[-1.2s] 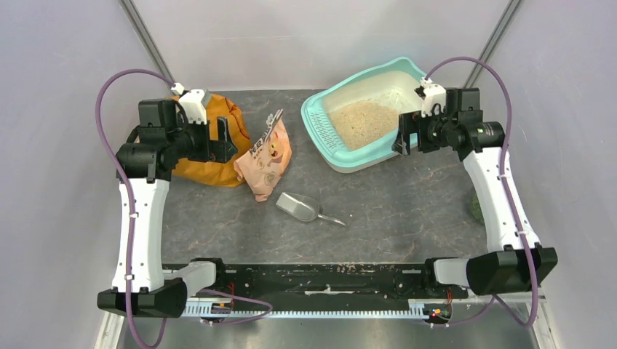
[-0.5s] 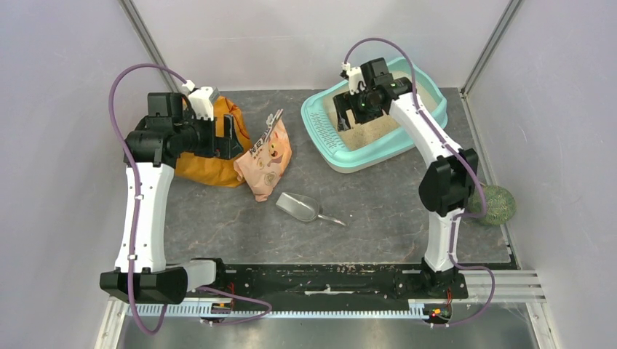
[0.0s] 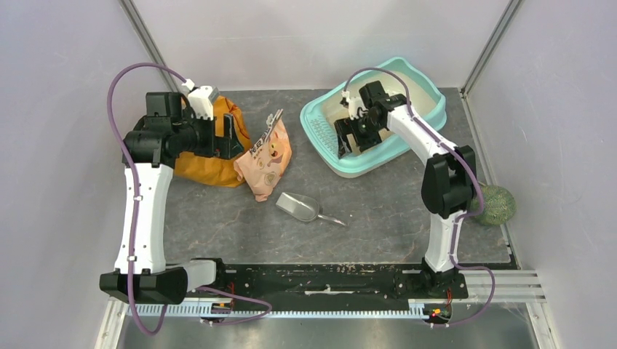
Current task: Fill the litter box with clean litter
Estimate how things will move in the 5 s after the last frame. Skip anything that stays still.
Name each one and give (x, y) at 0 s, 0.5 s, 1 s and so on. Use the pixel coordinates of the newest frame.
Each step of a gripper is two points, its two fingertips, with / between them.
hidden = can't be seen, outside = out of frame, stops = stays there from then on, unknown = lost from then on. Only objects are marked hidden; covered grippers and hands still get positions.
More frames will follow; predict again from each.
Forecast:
teal litter box: (372, 117) (380, 124) (389, 132) (397, 140) (397, 145) (397, 151) (397, 155) (399, 157) stops
pink litter bag: (265, 159) (265, 159) (265, 159) (265, 159) (265, 159) (265, 159) (266, 159) (269, 157) (272, 155) (285, 156) (293, 167)
robot's left gripper: (216, 144)/(243, 148) (241, 146)/(264, 159) (290, 140)/(305, 158) (246, 130)/(267, 143) (247, 145)/(264, 155) (251, 149)/(266, 158) (255, 154)/(267, 162) (261, 158)/(261, 158) (265, 154)/(265, 154) (274, 158)/(274, 158) (275, 145)/(275, 155)
robot's right gripper: (340, 156)/(360, 150) (397, 171)/(415, 161) (404, 161)/(421, 153) (359, 161)/(376, 154) (360, 178)/(376, 171) (366, 191)/(378, 183) (368, 202)/(381, 194) (374, 200)/(388, 189) (358, 155)/(371, 142) (355, 141)/(365, 125) (334, 150)/(338, 129)

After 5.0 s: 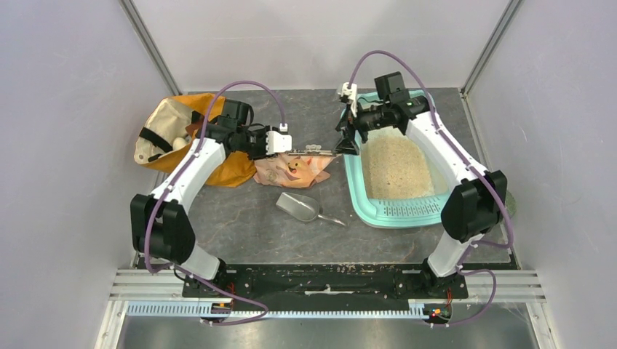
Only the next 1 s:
robot's right gripper: (332, 151)/(336, 130) (314, 159)/(315, 141) (313, 153)/(313, 148)

